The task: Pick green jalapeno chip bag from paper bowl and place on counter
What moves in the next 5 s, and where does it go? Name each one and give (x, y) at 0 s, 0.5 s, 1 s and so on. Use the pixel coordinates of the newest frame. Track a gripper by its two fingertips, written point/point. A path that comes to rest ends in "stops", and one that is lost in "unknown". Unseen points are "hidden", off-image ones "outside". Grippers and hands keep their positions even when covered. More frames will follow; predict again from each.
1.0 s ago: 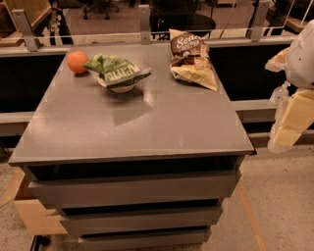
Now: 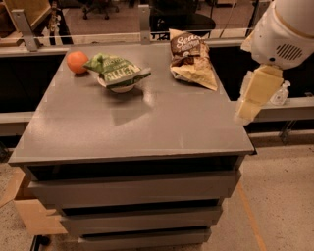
robot gripper: (241, 121)/(239, 108) (205, 108)/(205, 96) (191, 103)/(192, 91) (171, 92)/(173, 81) (151, 83)/(156, 72) (133, 73)/(139, 63) (117, 67)/(124, 57) (110, 67)/(117, 57) (107, 71)/(114, 61) (111, 74)/(115, 68) (114, 70)/(117, 66)

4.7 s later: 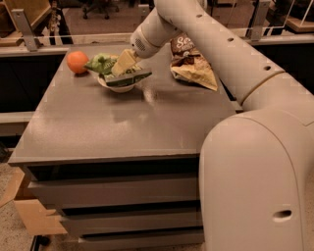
green jalapeno chip bag: (117, 70) (119, 63) (120, 57) (122, 52) (121, 50) (125, 68) (130, 88) (134, 102) (137, 107) (138, 108) (138, 111)
robot gripper: (112, 75)/(115, 70) (115, 68)/(118, 64) (119, 61)/(121, 58) (121, 56)/(123, 53) (122, 52)/(124, 50) (128, 70)/(130, 67) (132, 90)/(134, 87) (136, 104)/(138, 101) (139, 108)/(141, 105) (138, 111)/(141, 105) (135, 119)/(140, 103)

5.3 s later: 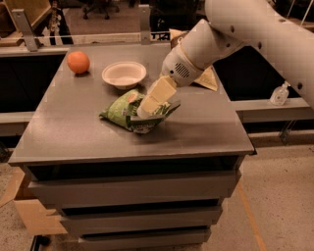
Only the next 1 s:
robot gripper: (141, 114)/(145, 100) (163, 100)/(166, 87) (193, 88)/(194, 76)

